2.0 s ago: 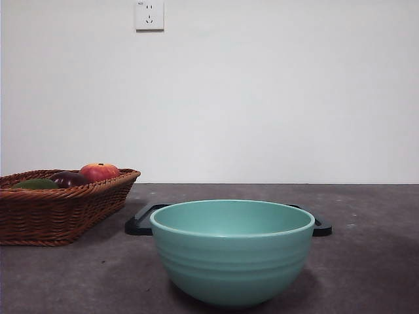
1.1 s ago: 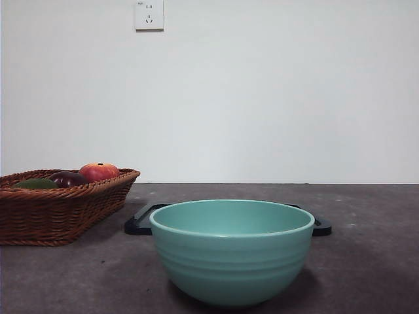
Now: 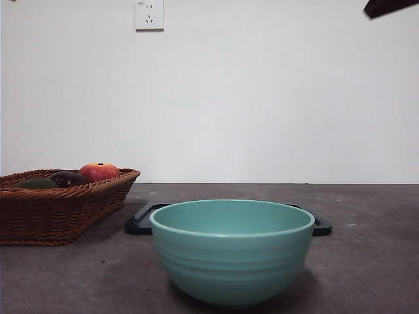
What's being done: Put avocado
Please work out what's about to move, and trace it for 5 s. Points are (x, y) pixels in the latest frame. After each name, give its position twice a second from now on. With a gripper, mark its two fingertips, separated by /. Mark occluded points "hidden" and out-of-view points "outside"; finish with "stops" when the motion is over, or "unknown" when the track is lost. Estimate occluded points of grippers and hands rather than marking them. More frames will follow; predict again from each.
green avocado: (35, 196) (35, 196) (35, 196) (35, 196) (35, 196) (33, 197) (32, 166) (124, 95) (231, 147) (231, 240) (232, 244)
left gripper: outside outside outside (0, 126)/(34, 109) (0, 200)/(67, 181) (11, 211)/(58, 199) (17, 182)/(57, 169) (105, 108)/(154, 97) (206, 161)/(264, 152) (203, 253)/(268, 253) (195, 246)/(292, 235)
right gripper: (366, 14)/(418, 72) (385, 36)/(418, 92) (394, 46)/(418, 101) (394, 46)/(418, 101) (394, 46)/(418, 101) (394, 46)/(418, 101) (394, 47)/(418, 101) (396, 48)/(418, 103) stops

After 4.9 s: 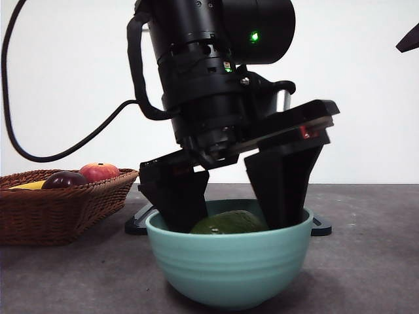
green avocado: (230, 243) (241, 247) (241, 247) (241, 247) (241, 247) (241, 247) (241, 247) (244, 227) (229, 184) (218, 186) (217, 196)
teal ribbed bowl: (230, 253) (238, 254) (238, 254) (238, 254) (238, 254) (238, 254) (238, 254) (237, 232) (224, 186) (217, 188) (217, 198)
left gripper: (194, 258)/(290, 251) (206, 161)/(304, 126) outside outside outside outside outside outside outside outside outside
right gripper: (397, 50)/(418, 105) (397, 50)/(418, 105) (397, 50)/(418, 105) (399, 51)/(418, 106) (335, 73)/(383, 120) (286, 163)/(360, 184) (291, 240)/(343, 243) (293, 232)/(311, 232) (266, 186)/(271, 186) (249, 185)/(257, 186) (249, 129)/(289, 129)

